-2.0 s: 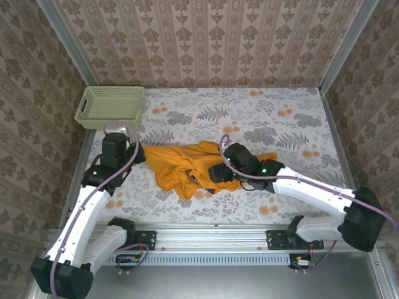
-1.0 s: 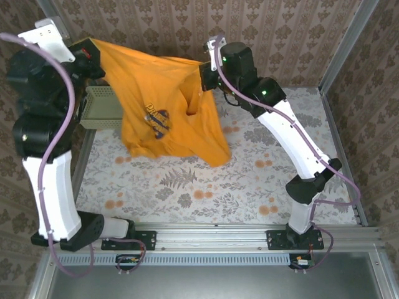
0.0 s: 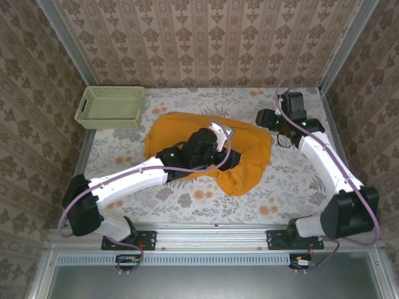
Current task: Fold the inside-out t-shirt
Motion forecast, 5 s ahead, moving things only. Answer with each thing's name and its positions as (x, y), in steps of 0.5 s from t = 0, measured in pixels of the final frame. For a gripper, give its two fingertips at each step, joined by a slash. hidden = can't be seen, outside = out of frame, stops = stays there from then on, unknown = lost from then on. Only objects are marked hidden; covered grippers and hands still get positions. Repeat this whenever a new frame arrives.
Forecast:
orange t-shirt: (210, 149) (210, 149) (210, 149) (210, 149) (211, 149) (211, 148) (218, 132) (223, 149) (224, 155) stops
left gripper: (238, 153)/(233, 166) (150, 155)/(154, 166) (149, 159)/(155, 168) (151, 162)/(155, 169) (153, 166)/(156, 170) (156, 166)/(158, 169) (132, 100)/(134, 103) (160, 110)/(161, 113) (170, 115)/(171, 125) (175, 127)/(176, 137) (173, 135)/(174, 138)
right gripper: (260, 114)/(257, 125) (234, 159)/(234, 171) (235, 171)/(235, 183) (251, 167)/(251, 175) (268, 162)/(267, 168) (282, 158)/(281, 160) (320, 128)/(319, 130) (310, 136)/(309, 138) (304, 139)/(303, 141) stops

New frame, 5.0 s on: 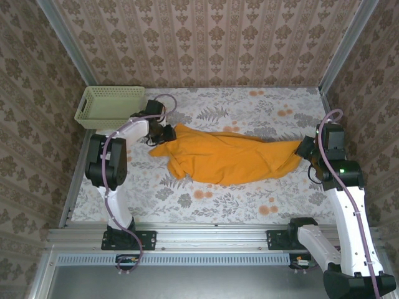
orange t-shirt: (224, 156) (230, 152) (235, 148) (240, 145) (232, 147) (243, 123) (232, 159) (238, 151) (244, 144) (248, 134) (239, 112)
left gripper: (173, 135)/(174, 138) (152, 121)/(153, 124) (131, 108)/(133, 111) (110, 95)/(112, 98) (135, 93)/(136, 96) (113, 94)/(115, 96) (154, 137)/(156, 139) (141, 129)/(143, 131) (128, 121)/(130, 123) (120, 107)/(122, 109) (130, 71)/(132, 73)
right gripper: (302, 141)/(301, 143) (334, 136)/(332, 139) (365, 131)/(364, 134) (397, 126)/(395, 129) (360, 85)/(359, 87) (378, 99)/(377, 102) (304, 128)/(302, 131) (329, 128)/(327, 131) (354, 128)/(352, 130) (371, 118)/(369, 121) (355, 70)/(354, 73)

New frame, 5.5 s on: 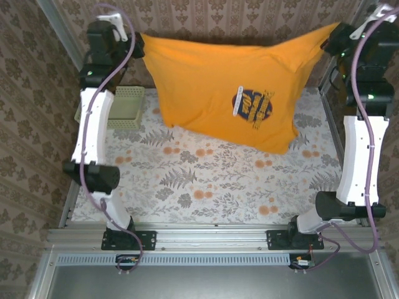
orange t-shirt: (229, 90) (221, 95) (213, 134) (212, 148) (216, 156) (219, 161) (219, 162) (219, 162) (221, 162) (226, 164) (232, 167)
left gripper: (141, 34)/(143, 37) (135, 62)/(137, 64) (153, 153)/(155, 155) (143, 184)/(145, 186) (143, 197)/(145, 199) (140, 191)/(146, 201) (160, 149)/(165, 160) (177, 120)/(179, 130) (180, 124)/(181, 133) (180, 122)/(179, 128) (180, 120)/(177, 122)
right gripper: (340, 22)/(338, 25) (316, 52)/(314, 54) (289, 150)/(287, 153) (296, 180)/(294, 183) (299, 196)/(297, 199) (301, 194)/(297, 202) (295, 149)/(287, 158) (248, 104)/(243, 114) (255, 111)/(251, 120) (266, 117)/(263, 123) (277, 123)/(275, 126)

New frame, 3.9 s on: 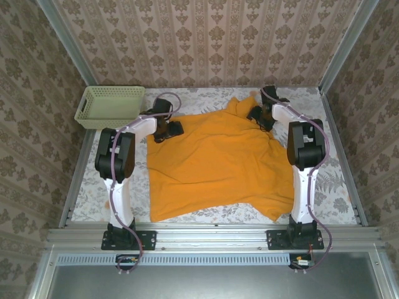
orange t-shirt: (219, 162) (225, 164) (231, 166) (233, 167) (233, 167) (233, 167) (232, 167) (230, 168) stops
left gripper: (180, 125)/(181, 135) (180, 123)/(180, 129) (180, 120)/(178, 123) (175, 118)/(173, 119) (173, 117)/(171, 119) (173, 118)/(171, 120) (169, 122)/(168, 124) (162, 128)/(162, 131) (155, 135)/(156, 137) (154, 138)/(155, 140) (155, 141)/(156, 143)
right gripper: (253, 110)/(248, 119) (264, 116)/(260, 122) (274, 122)/(273, 126) (279, 125)/(278, 127) (278, 118)/(276, 121) (276, 107)/(272, 112) (275, 109)/(271, 115) (276, 121)/(274, 125) (277, 133)/(276, 136) (278, 137)/(277, 140) (279, 139)/(278, 142)

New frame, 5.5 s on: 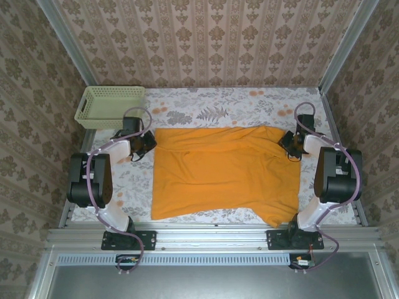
orange t-shirt: (228, 171) (228, 170) (228, 162) (227, 158) (227, 153) (227, 156) (227, 163) (228, 169) stops
left gripper: (155, 143)/(156, 146) (155, 136)/(156, 139) (153, 116)/(153, 118) (155, 108)/(155, 111) (156, 106)/(156, 108) (156, 109)/(156, 112) (155, 128)/(155, 131) (155, 145)/(156, 150) (164, 137)/(165, 145) (171, 127)/(172, 135) (171, 132)/(171, 138)
right gripper: (281, 141)/(279, 144) (281, 132)/(280, 134) (282, 97)/(281, 99) (276, 85)/(274, 88) (272, 79)/(271, 82) (275, 90)/(274, 93) (282, 116)/(280, 118) (288, 135)/(286, 140) (276, 132)/(273, 140) (263, 134)/(259, 142) (260, 153)/(258, 158)

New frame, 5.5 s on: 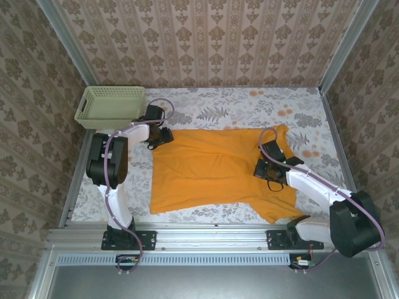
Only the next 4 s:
orange t-shirt: (226, 170) (226, 170) (226, 170) (226, 169) (229, 156) (230, 153) (230, 152) (231, 152) (227, 153)
left gripper: (170, 138)/(170, 141) (170, 137)/(169, 140) (169, 137)/(168, 140) (168, 135)/(168, 138) (174, 123)/(173, 126) (171, 137)/(170, 140) (167, 159)/(166, 162) (162, 181)/(161, 184) (158, 179)/(157, 182)
right gripper: (257, 171)/(256, 174) (265, 141)/(261, 149) (268, 130)/(265, 134) (276, 128)/(274, 130) (283, 117)/(282, 120) (284, 129)/(282, 133) (283, 147)/(281, 153) (283, 164)/(280, 173) (275, 180)/(274, 183)

